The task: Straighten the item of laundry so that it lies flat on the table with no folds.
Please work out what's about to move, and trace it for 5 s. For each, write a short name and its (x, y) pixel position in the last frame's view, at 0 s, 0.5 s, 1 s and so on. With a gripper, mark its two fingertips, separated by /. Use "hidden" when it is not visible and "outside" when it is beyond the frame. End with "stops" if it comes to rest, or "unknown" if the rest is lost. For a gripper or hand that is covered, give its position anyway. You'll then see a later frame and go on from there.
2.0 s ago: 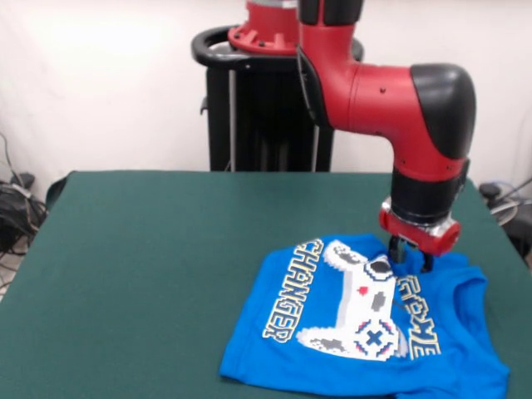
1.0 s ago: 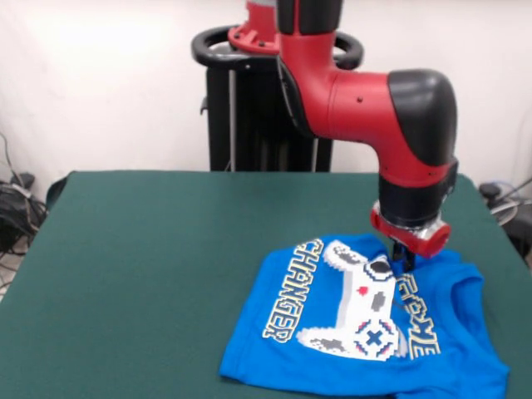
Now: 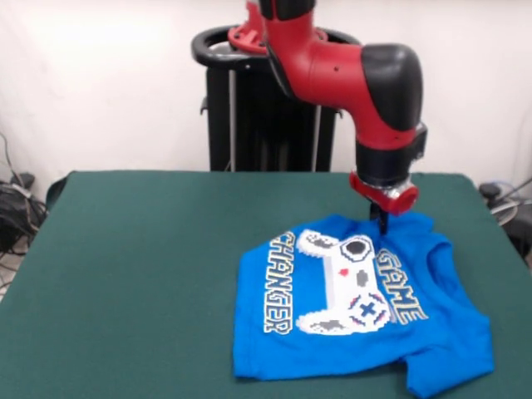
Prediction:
blue printed T-shirt: (363, 302) (365, 293) (368, 287) (378, 277) (399, 257) (406, 252) stops
gripper: (380, 229)/(380, 229) (387, 221)/(387, 221) (398, 219)/(398, 219) (416, 214)/(416, 214) (454, 199)/(454, 199) (468, 196)/(453, 189) (433, 170)/(418, 158) (406, 156)/(393, 142) (372, 182)/(359, 169) (355, 223)/(341, 210) (355, 222)/(340, 210)

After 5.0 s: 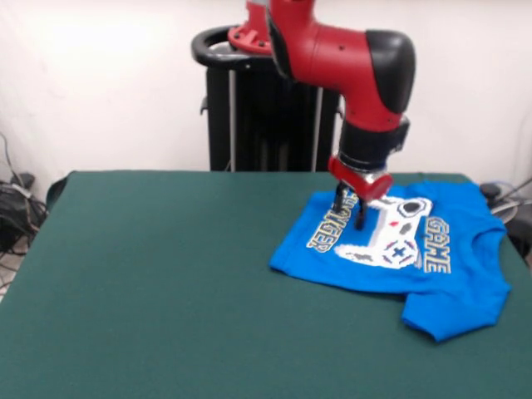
blue printed T-shirt: (402, 250) (402, 251) (404, 253) (406, 254) (408, 254) (415, 255) (416, 257) stops
gripper: (355, 222)/(340, 210) (356, 220)/(338, 211) (349, 235)/(329, 231) (361, 244)/(340, 241) (374, 247)/(353, 246) (400, 261)/(380, 258) (413, 275)/(395, 267) (435, 270)/(420, 259) (447, 257)/(434, 244) (404, 226)/(395, 213) (360, 209)/(349, 196)

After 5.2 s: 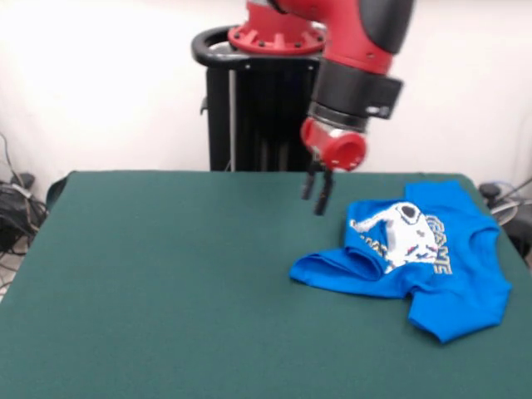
gripper: (314, 209)/(303, 197) (286, 208)/(272, 199) (287, 177)/(269, 170) (316, 165)/(293, 161) (348, 195)/(322, 193) (374, 234)/(346, 234) (363, 246)/(336, 244) (350, 239)/(325, 236) (337, 243)/(312, 240) (350, 234)/(326, 230) (368, 212)/(344, 210)

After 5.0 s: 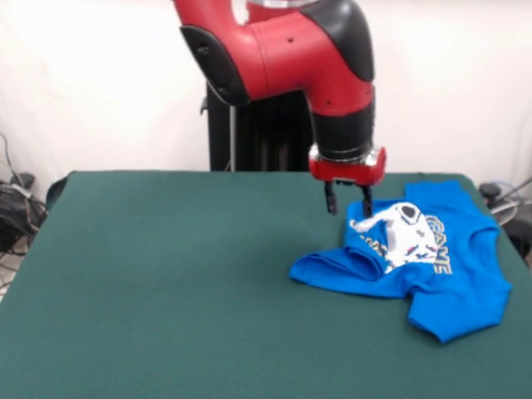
blue printed T-shirt: (420, 257) (420, 257) (420, 257) (415, 258) (383, 263) (326, 262) (280, 256) (248, 250) (235, 246) stops
gripper: (367, 212)/(343, 210) (382, 231)/(359, 230) (379, 239)/(355, 235) (369, 241)/(369, 241) (328, 247)/(328, 247) (254, 245)/(254, 245) (213, 237)/(213, 237) (169, 221)/(169, 221) (175, 209)/(175, 209) (186, 212)/(186, 212) (185, 211)/(184, 208)

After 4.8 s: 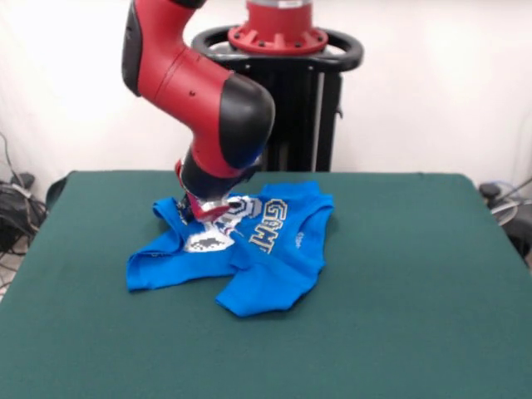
blue printed T-shirt: (239, 244) (233, 243) (234, 235) (234, 233) (234, 232) (241, 221) (248, 211) stops
gripper: (185, 212)/(185, 212) (187, 211)/(179, 192) (207, 190)/(199, 174) (217, 181)/(208, 166) (228, 191)/(216, 177) (239, 170)/(227, 155) (237, 151)/(225, 136) (188, 233)/(171, 223) (163, 243)/(148, 231) (161, 211)/(147, 197) (159, 219)/(145, 205)

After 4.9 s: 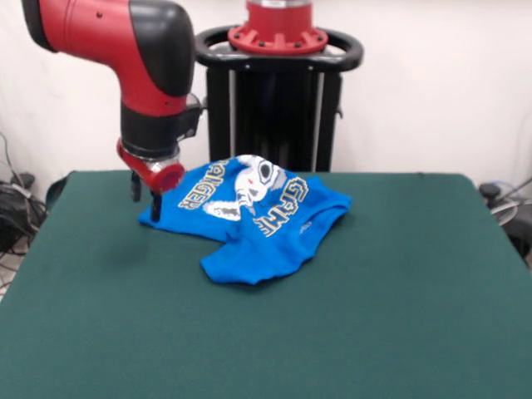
blue printed T-shirt: (248, 214) (248, 214) (248, 214) (248, 214) (247, 215) (246, 217) (241, 227) (225, 245) (208, 262) (195, 274) (190, 273)
gripper: (156, 216)/(142, 202) (183, 220)/(169, 207) (215, 213)/(200, 201) (217, 218)/(199, 207) (213, 218)/(194, 206) (209, 219)/(190, 209) (181, 235)/(164, 223) (156, 264)/(138, 252) (132, 290)/(113, 277) (119, 305)/(98, 293) (104, 278)/(88, 263)

